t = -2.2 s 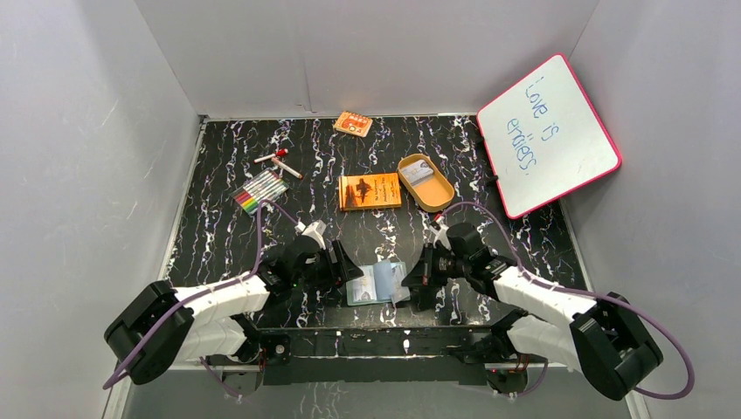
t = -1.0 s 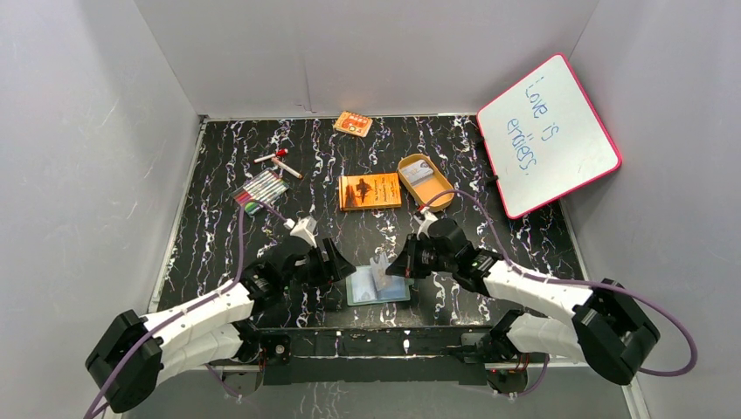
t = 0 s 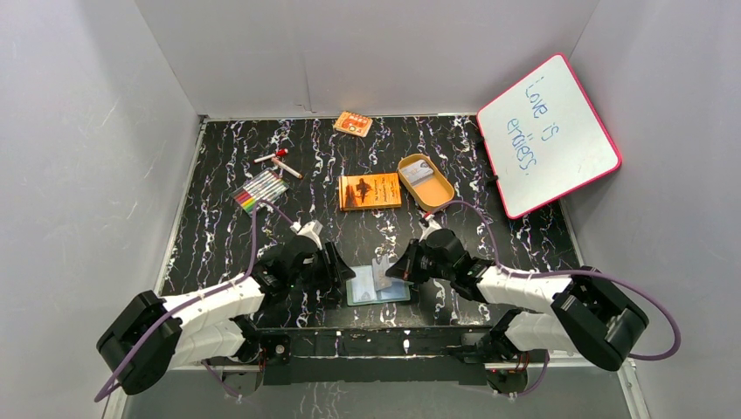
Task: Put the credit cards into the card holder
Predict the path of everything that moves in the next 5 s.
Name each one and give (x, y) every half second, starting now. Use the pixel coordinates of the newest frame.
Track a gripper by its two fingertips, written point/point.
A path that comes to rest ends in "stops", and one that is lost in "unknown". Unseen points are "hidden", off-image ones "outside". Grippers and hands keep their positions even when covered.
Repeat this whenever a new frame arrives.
silver credit card: (383, 273) (381, 275) (384, 280) (382, 281) (379, 281) (379, 283) (376, 285) (370, 286) (364, 286) (360, 286) (357, 286)
robot's right gripper: (387, 272)/(387, 272) (386, 276)/(386, 276) (389, 279)/(389, 279) (384, 281)/(384, 281) (384, 282)/(384, 282) (382, 283)/(382, 283) (383, 286)/(383, 286) (376, 287)/(376, 287) (367, 287)/(373, 289) (362, 288)/(368, 290) (357, 287)/(368, 288)

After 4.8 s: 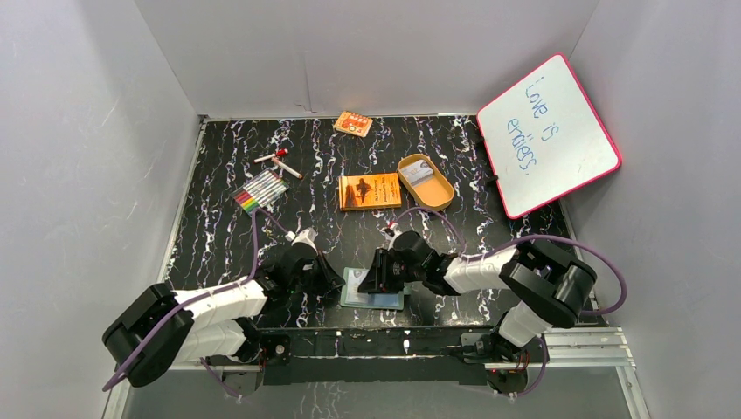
robot's left gripper: (343, 282)/(345, 281) (326, 279)/(338, 274) (313, 271)/(339, 261) (303, 266)/(330, 255) (304, 268)/(329, 255) (304, 274)/(328, 259) stops
robot's right gripper: (358, 288)/(365, 290) (358, 276)/(378, 277) (373, 264)/(402, 263) (398, 188)/(427, 193) (423, 168)/(436, 180) (417, 170)/(427, 182) (418, 173)/(425, 183) (418, 172)/(424, 180) (418, 173)/(423, 181) (420, 177)/(424, 182) (423, 176)/(423, 176)

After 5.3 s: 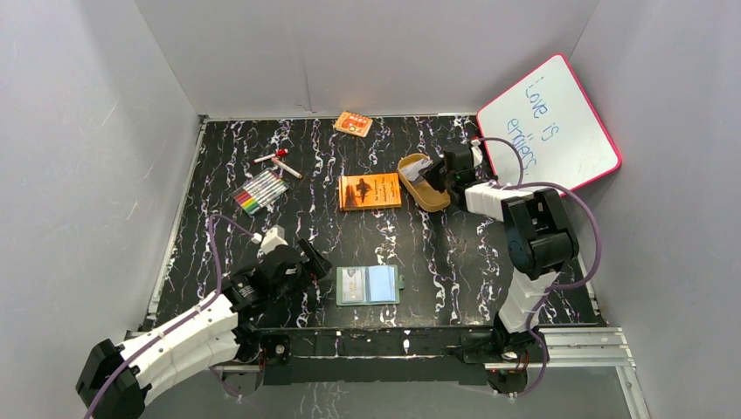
silver credit card: (418, 169) (414, 180) (407, 199) (400, 251) (400, 278) (399, 283) stops
robot's left gripper: (307, 279)/(330, 264) (304, 275)/(327, 260) (312, 260)/(338, 253) (335, 277)/(357, 272) (338, 281)/(356, 276) (336, 285)/(354, 279) (337, 284)/(354, 279) (338, 284)/(354, 278) (336, 274)/(352, 270) (341, 276)/(356, 273) (342, 280)/(357, 277)
robot's right gripper: (423, 172)/(423, 172) (430, 161)/(430, 161) (413, 196)/(413, 196) (409, 277)/(409, 277) (405, 278)/(405, 278) stops

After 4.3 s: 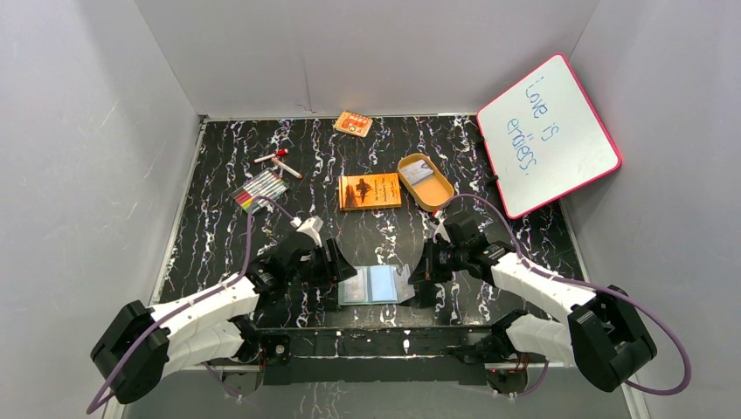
silver credit card: (404, 284) (400, 284) (397, 285) (398, 285) (399, 285) (395, 290) (390, 294) (392, 291) (398, 286) stops
robot's right gripper: (409, 281)/(409, 281) (406, 282)/(406, 282) (402, 283)/(402, 283) (406, 277)/(406, 277) (405, 282)/(405, 282) (404, 283)/(404, 283) (395, 291)/(395, 291) (399, 278)/(399, 278) (404, 284)/(404, 284) stops

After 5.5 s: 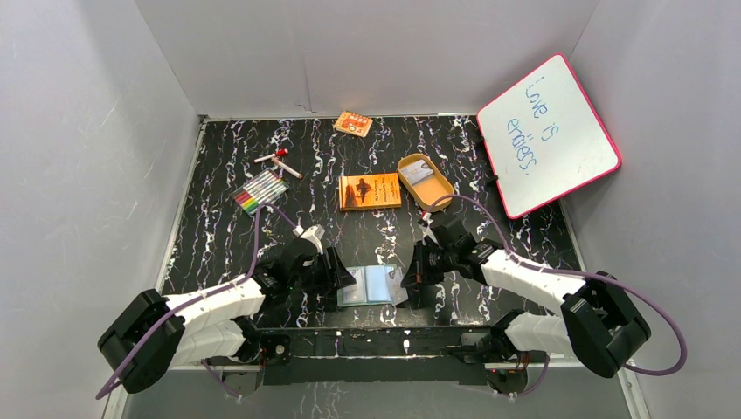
silver credit card: (397, 286) (393, 287) (393, 287) (393, 287) (393, 287) (393, 287) (393, 285) (387, 281) (382, 282) (375, 280) (365, 272)
robot's left gripper: (340, 284)/(354, 280) (340, 284)/(354, 281) (336, 269)/(354, 266) (348, 270)/(372, 270) (357, 274)/(386, 281) (356, 276)/(375, 282) (356, 272)/(367, 275) (351, 273)/(359, 275) (343, 277)/(348, 278) (329, 282)/(332, 282) (342, 276)/(344, 276)
robot's right gripper: (402, 284)/(402, 284) (397, 285)/(397, 285) (398, 285)/(398, 285) (398, 285)/(398, 285) (398, 285)/(398, 285) (398, 285)/(398, 285) (401, 283)/(401, 283) (389, 279)/(389, 279) (384, 280)/(384, 280) (381, 278)/(381, 278) (370, 270)/(370, 270)

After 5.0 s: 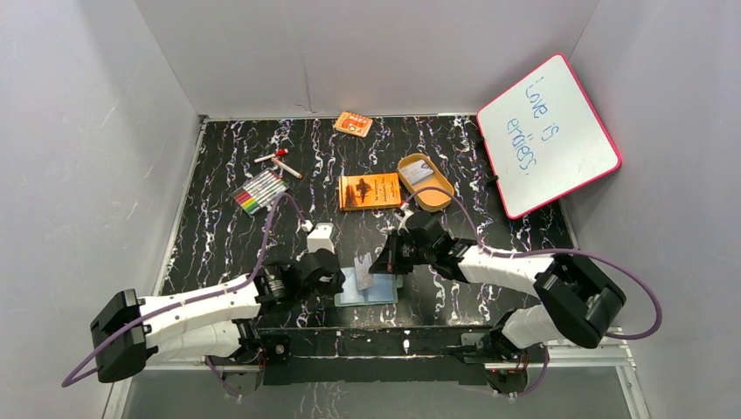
silver credit card: (365, 272) (370, 278) (370, 281) (369, 284) (369, 284) (367, 283) (366, 282) (363, 284) (361, 289) stops
robot's left gripper: (342, 276)/(344, 276) (339, 287)/(341, 287) (340, 287)/(342, 287) (340, 287)/(342, 287) (340, 287)/(342, 287) (340, 288)/(342, 288) (333, 289)/(340, 289) (326, 289)/(330, 289) (328, 290)/(330, 290) stops
robot's right gripper: (370, 270)/(370, 270) (375, 276)/(375, 276) (374, 279)/(374, 279) (377, 286)/(377, 286) (375, 283)/(375, 283) (375, 281)/(375, 281) (372, 283)/(372, 283) (369, 283)/(369, 283) (367, 288)/(367, 288) stops

